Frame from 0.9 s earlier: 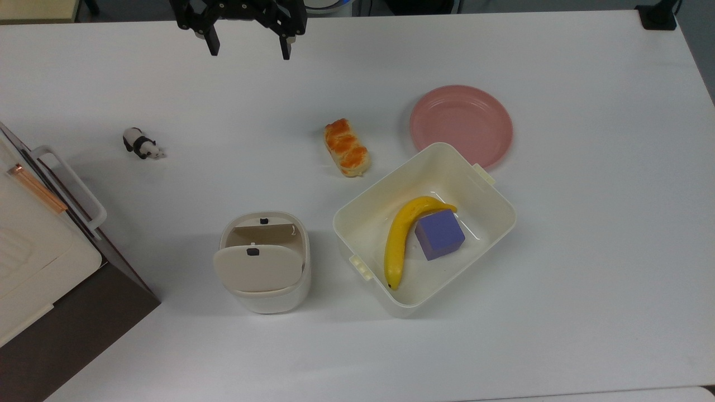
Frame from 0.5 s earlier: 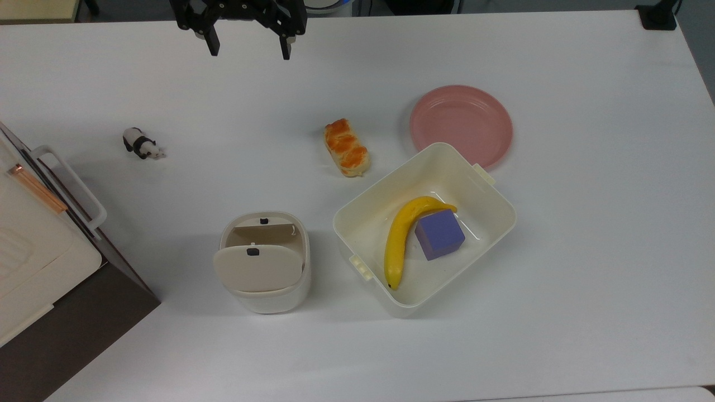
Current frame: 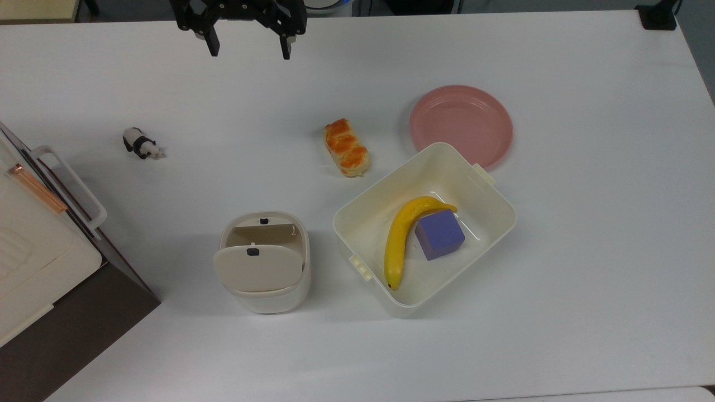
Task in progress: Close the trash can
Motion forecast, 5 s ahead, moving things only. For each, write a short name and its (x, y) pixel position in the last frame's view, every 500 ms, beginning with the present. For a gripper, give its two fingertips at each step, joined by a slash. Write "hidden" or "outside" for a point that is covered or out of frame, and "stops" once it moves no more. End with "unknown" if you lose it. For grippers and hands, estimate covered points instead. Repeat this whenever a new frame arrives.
gripper: (220, 53)/(285, 56) (218, 54)/(284, 55) (220, 60)/(284, 61) (220, 61)/(284, 61) (229, 82)/(268, 82) (229, 165)/(230, 165) (227, 209)/(228, 209) (249, 238)/(249, 238) (241, 259)/(242, 259) (243, 265)/(244, 265) (252, 255)/(252, 255)

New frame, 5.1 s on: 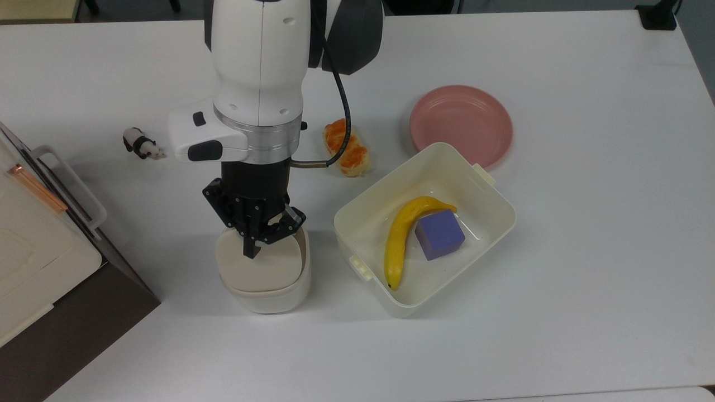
gripper: (252, 252)/(252, 253) (253, 237)/(253, 237) (261, 227)/(262, 227) (259, 222)/(259, 222) (256, 221)/(256, 222) (255, 219)/(256, 219) (225, 213)/(226, 213) (211, 122)/(212, 122) (233, 97)/(237, 97) (198, 82)/(255, 78) (189, 51)/(256, 48)

